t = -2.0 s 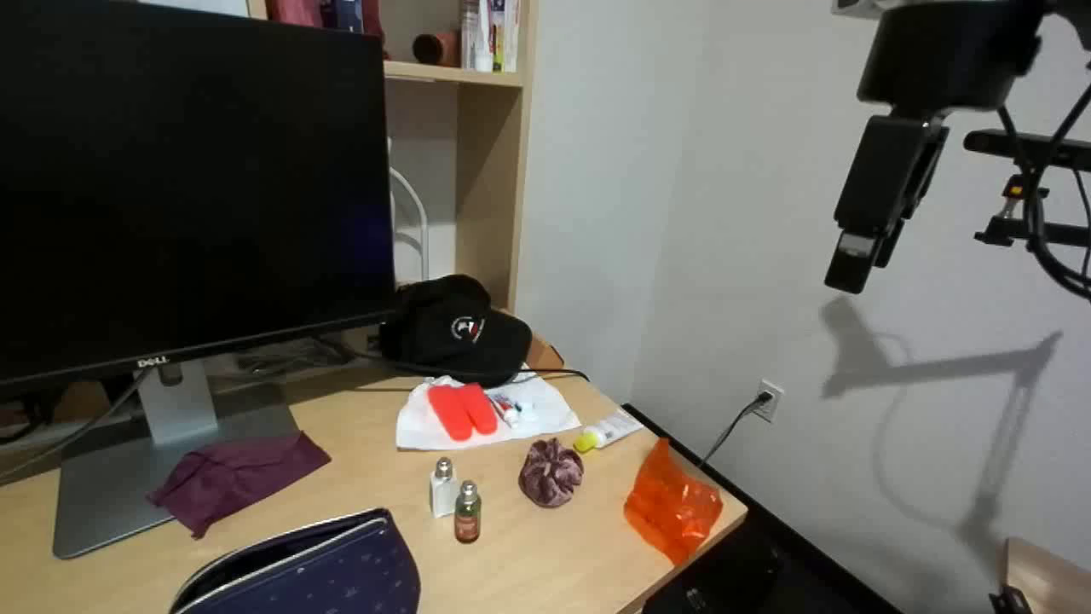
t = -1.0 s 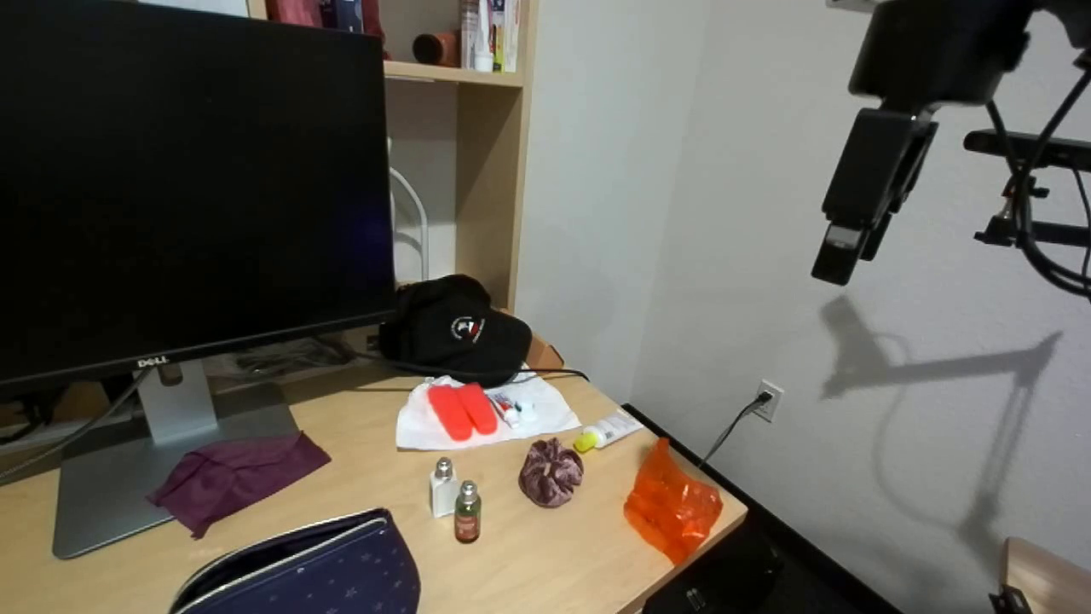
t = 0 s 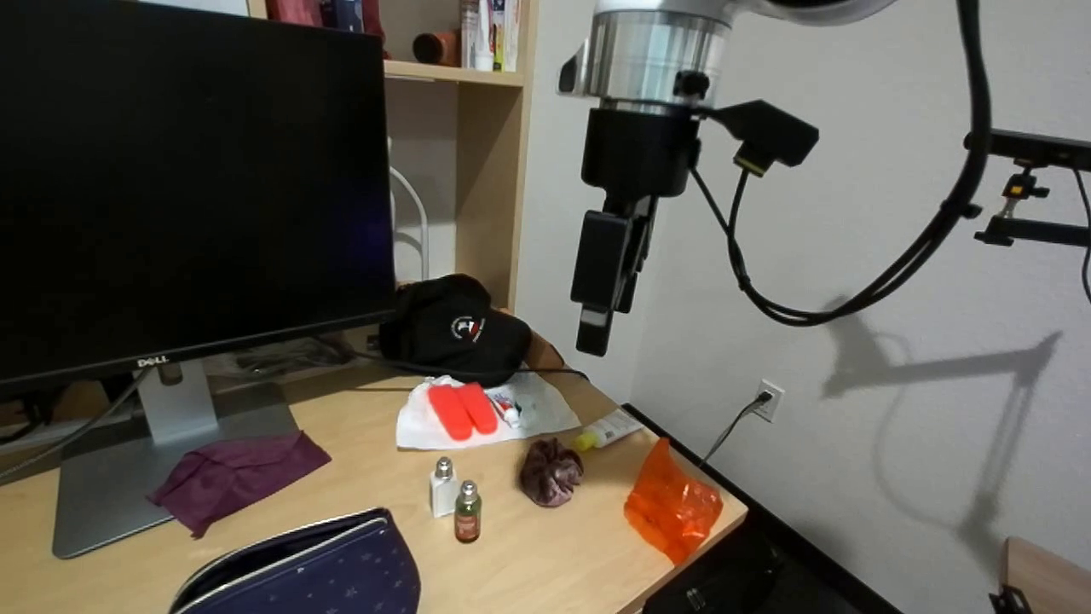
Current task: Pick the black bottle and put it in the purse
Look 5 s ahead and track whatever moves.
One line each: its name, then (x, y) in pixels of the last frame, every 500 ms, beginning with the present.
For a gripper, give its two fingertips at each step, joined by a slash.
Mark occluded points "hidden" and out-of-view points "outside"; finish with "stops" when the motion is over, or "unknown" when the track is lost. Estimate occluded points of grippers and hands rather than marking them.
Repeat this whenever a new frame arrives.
gripper: (619, 311)/(593, 350) (612, 317)/(583, 355) (574, 382)/(533, 424) (530, 443)/(484, 492) (531, 443)/(487, 494) (520, 459)/(483, 518) (499, 470)/(461, 529) (483, 459)/(445, 515) (477, 479)/(454, 514) (468, 488)/(459, 502) (463, 490)/(454, 505)

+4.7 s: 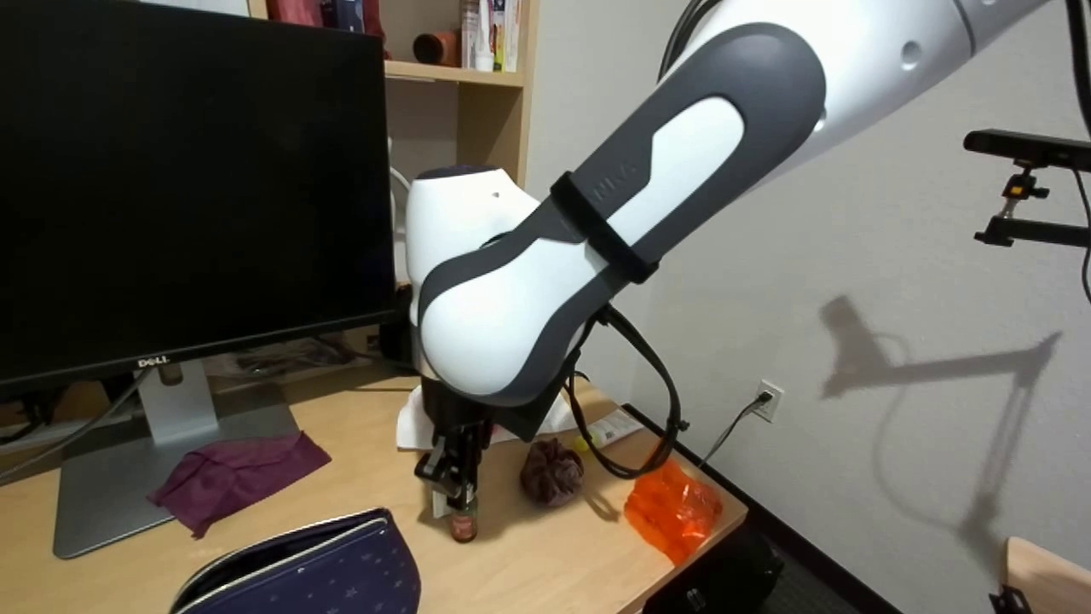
small dark bottle with silver cap: (462, 512) (463, 516) (453, 495) (429, 475) (383, 487) (332, 502) (295, 500) (272, 492) (271, 501) (297, 516) (317, 541)
gripper: (468, 489)/(459, 503) (464, 490)/(455, 505) (456, 475)/(447, 495) (431, 439)/(423, 460) (384, 455)/(377, 477) (328, 475)/(322, 499) (297, 474)/(290, 497) (270, 467)/(263, 489) (264, 472)/(258, 496) (296, 493)/(291, 516) (328, 521)/(321, 550)

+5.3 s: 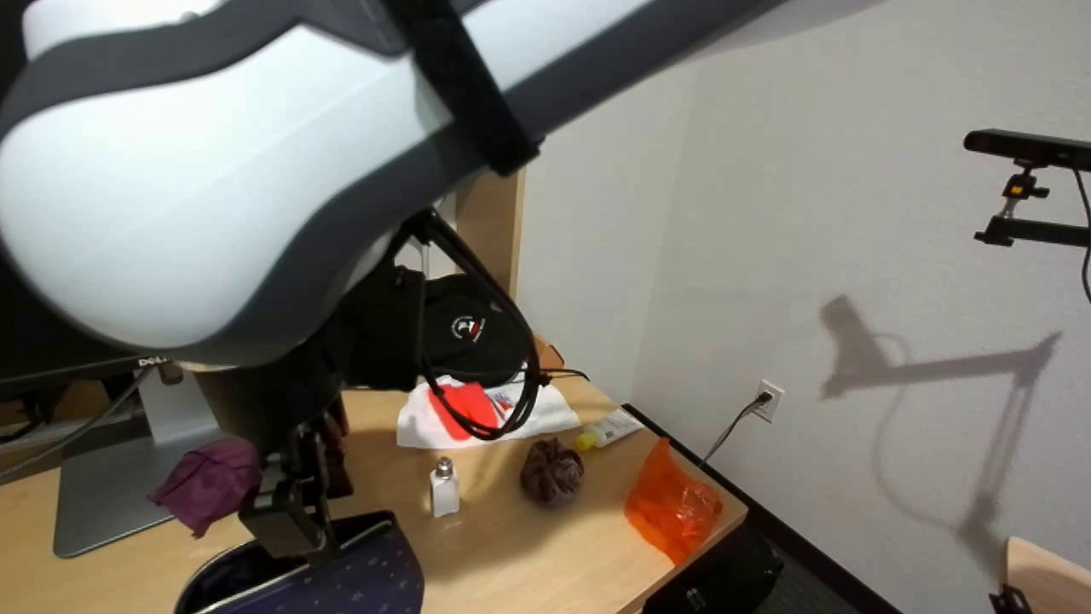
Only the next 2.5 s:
gripper: (342, 495)/(328, 553) (358, 451)/(332, 536) (466, 398)/(436, 457) (560, 390)/(524, 434) (564, 389)/(520, 427) (568, 387)/(524, 426)

